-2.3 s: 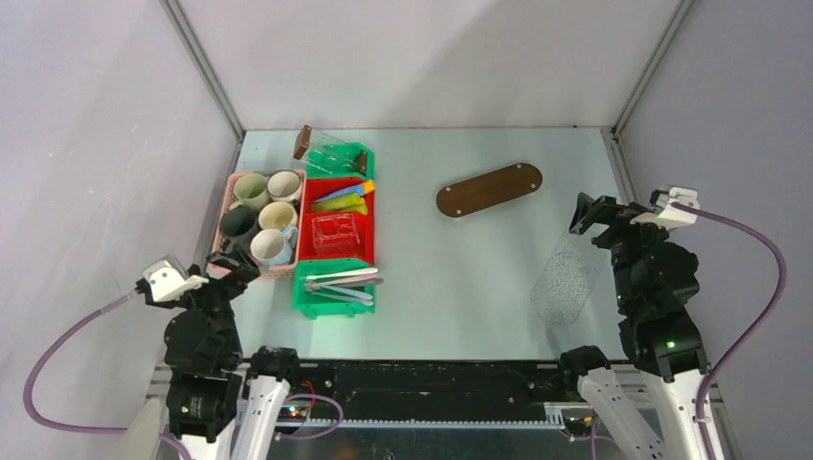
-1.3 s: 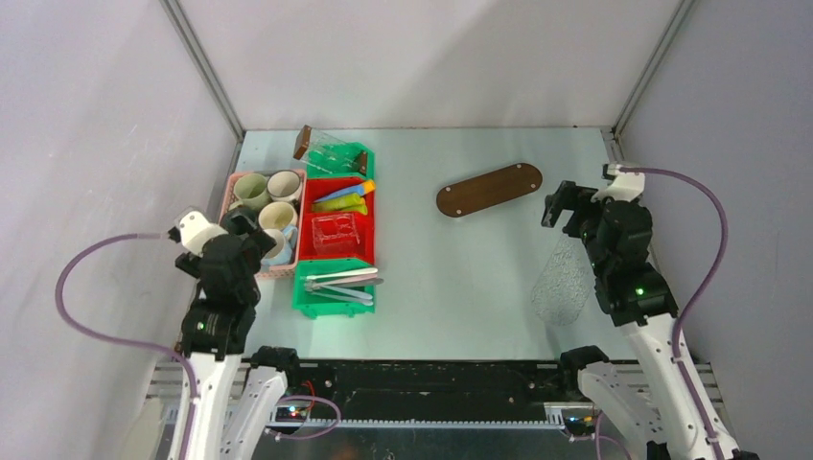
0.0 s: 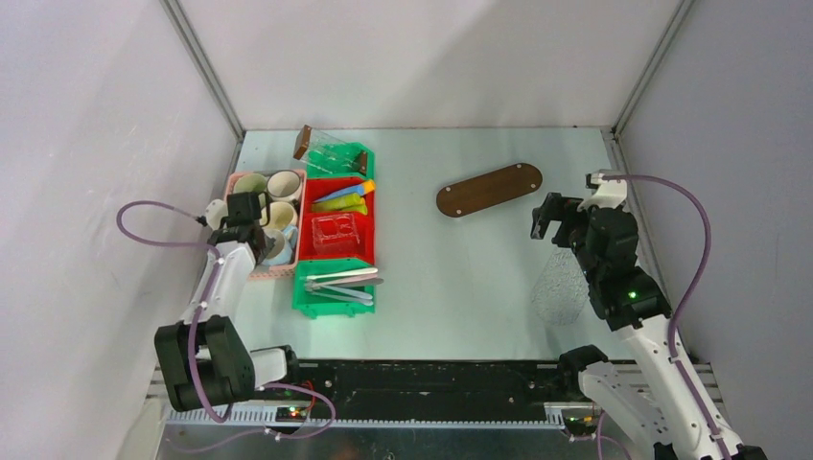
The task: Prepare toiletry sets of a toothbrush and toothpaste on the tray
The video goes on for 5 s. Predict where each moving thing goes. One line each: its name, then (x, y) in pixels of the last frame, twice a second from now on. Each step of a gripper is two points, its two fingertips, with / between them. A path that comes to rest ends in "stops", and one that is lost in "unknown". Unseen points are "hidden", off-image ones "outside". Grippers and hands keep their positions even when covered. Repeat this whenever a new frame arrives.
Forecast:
light blue mug: (272, 248) (271, 246) (264, 238) (295, 217) (349, 220) (390, 230) (403, 235) (408, 238) (433, 222) (481, 188) (507, 177)
robot's left gripper: (255, 258)/(260, 253) (257, 257)/(257, 257) (239, 243)/(239, 243) (270, 212)/(270, 212) (332, 210)/(332, 210) (374, 217)/(374, 217) (389, 220)/(389, 220) (395, 224)/(395, 224) (343, 195)/(382, 203) (262, 220)/(306, 216) (252, 237)/(294, 227)
robot's right gripper: (536, 210)/(577, 213) (536, 210)/(577, 213) (533, 211)/(574, 212) (515, 210)/(555, 202) (453, 246)/(481, 214) (423, 260)/(442, 224) (419, 262)/(432, 235) (427, 252)/(429, 247) (449, 245)/(452, 241) (497, 206)/(501, 203) (534, 186)/(538, 184)

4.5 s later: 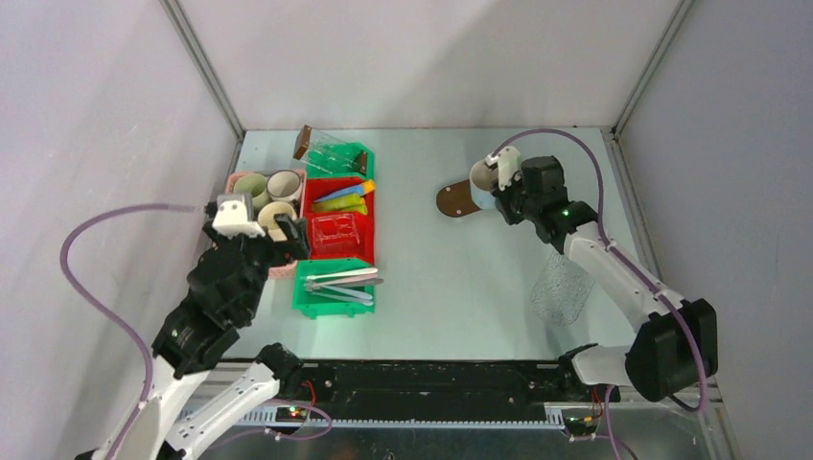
light blue mug: (485, 184) (509, 177) (528, 170) (527, 167) (525, 165) stops
robot's left gripper: (260, 221)/(304, 217) (252, 237)/(294, 227) (256, 236)/(298, 226) (257, 236)/(299, 226) (258, 236)/(300, 225) (258, 236)/(300, 225) (258, 239)/(299, 227) (268, 227)/(310, 215) (288, 226)/(322, 214) (305, 230)/(324, 224) (314, 237)/(317, 236)
robot's right gripper: (500, 204)/(504, 202) (534, 186)/(539, 184) (535, 187)/(539, 186) (532, 179)/(535, 177) (531, 182)/(535, 181) (532, 180)/(537, 178) (526, 175)/(550, 168) (541, 133)/(578, 137) (532, 151)/(561, 161) (516, 173)/(549, 178) (514, 178)/(547, 183)

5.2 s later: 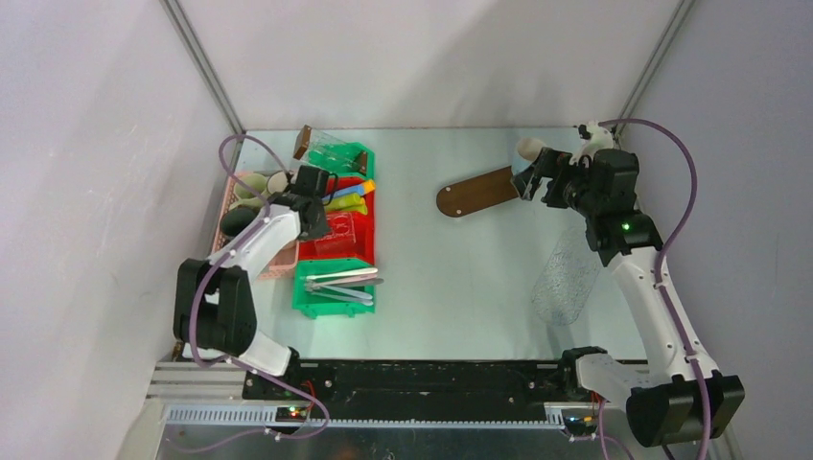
clear textured toothbrush holder: (332, 231) (327, 219) (347, 213) (374, 210) (390, 211) (398, 206) (410, 203) (421, 200) (455, 189) (481, 181) (491, 178)
robot's left gripper: (314, 236)/(314, 236) (303, 214)/(303, 214) (324, 200)/(324, 200) (354, 193)/(354, 193) (375, 195)/(375, 195) (380, 192)/(380, 192) (385, 192)/(385, 192) (367, 191)/(386, 208) (315, 205)/(355, 219) (307, 230)/(346, 236) (308, 234)/(347, 239)
robot's right gripper: (514, 178)/(547, 183) (509, 181)/(542, 182) (482, 187)/(514, 175) (440, 205)/(467, 189) (415, 208)/(435, 196) (414, 206)/(424, 199) (413, 213)/(418, 209) (432, 204)/(434, 203) (465, 185)/(467, 183) (487, 178)/(489, 177) (496, 176)/(498, 175)

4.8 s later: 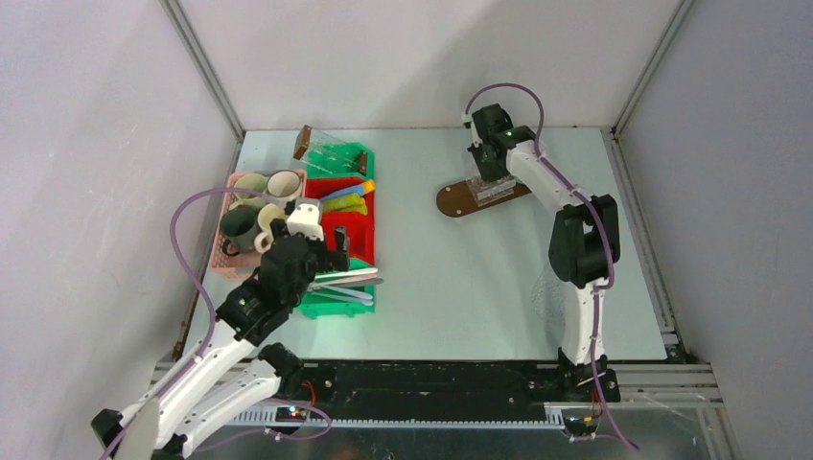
robot's left gripper: (307, 234)/(347, 239) (308, 235)/(348, 239) (310, 235)/(349, 240) (310, 235)/(349, 240) (311, 233)/(350, 238) (311, 233)/(350, 238) (311, 232)/(351, 236) (323, 218)/(362, 223) (295, 200)/(335, 200) (236, 222)/(270, 211) (210, 230)/(236, 218)
robot's right gripper: (493, 179)/(495, 178) (498, 174)/(500, 174) (496, 176)/(499, 175) (494, 179)/(501, 177) (497, 178)/(503, 176) (498, 178)/(504, 176) (493, 180)/(510, 173) (483, 166)/(516, 154) (500, 193)/(536, 183) (497, 208)/(533, 197) (487, 216)/(523, 201)

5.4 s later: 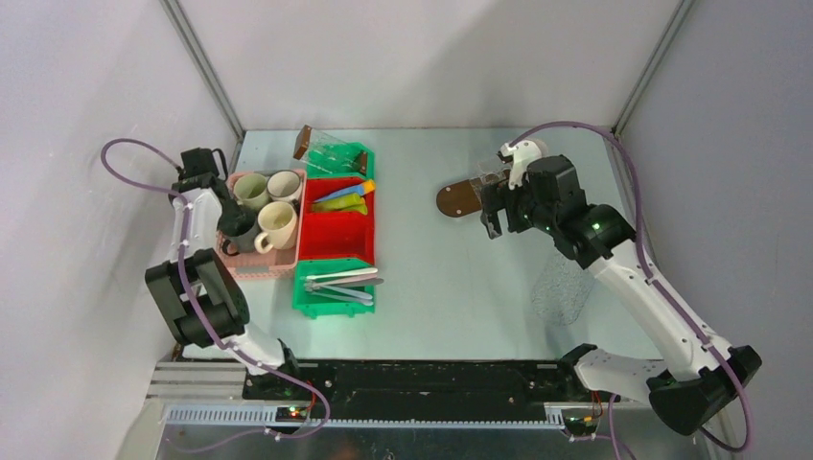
dark grey mug: (239, 229) (239, 229) (239, 229) (239, 229) (240, 228) (275, 219) (310, 209) (349, 204) (386, 207) (399, 209) (402, 206)
robot's left gripper: (215, 234)/(232, 226) (222, 233)/(235, 226) (219, 233)/(229, 226) (227, 238)/(233, 234) (227, 235)/(227, 235) (219, 224)/(219, 224) (268, 209)/(268, 209) (336, 210)/(336, 210) (373, 216)/(373, 216) (382, 214)/(382, 214) (380, 213)/(380, 213)
robot's right gripper: (483, 217)/(519, 202) (479, 223)/(514, 209) (482, 225)/(516, 212) (480, 226)/(514, 213) (479, 227)/(513, 214) (479, 216)/(512, 204) (460, 213)/(493, 201) (438, 212)/(470, 205) (417, 210)/(448, 203) (396, 197)/(427, 189) (405, 206)/(424, 202)

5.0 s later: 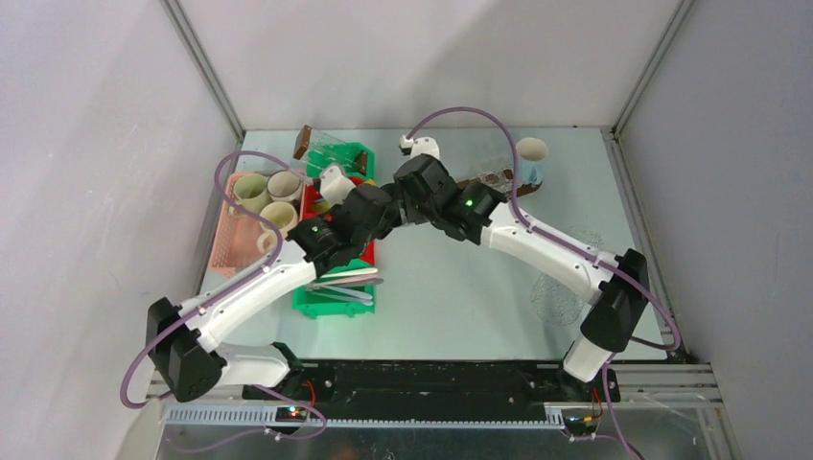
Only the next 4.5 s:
dark grey mug: (403, 206) (405, 206) (423, 204) (448, 188) (454, 191) (455, 189) stops
robot's left gripper: (381, 213)/(381, 213) (381, 214)/(389, 208) (348, 212)/(381, 199) (343, 235)/(381, 233) (344, 240)/(381, 242) (343, 240)/(381, 241) (342, 240)/(380, 241) (341, 239)/(379, 240) stops
robot's right gripper: (406, 206)/(422, 202) (421, 200)/(422, 200) (442, 194)/(443, 194) (460, 176)/(461, 175) (466, 180)/(466, 179) (464, 175)/(466, 172) (463, 173)/(472, 158) (461, 159)/(483, 144) (464, 196)/(481, 190) (461, 200)/(473, 196)

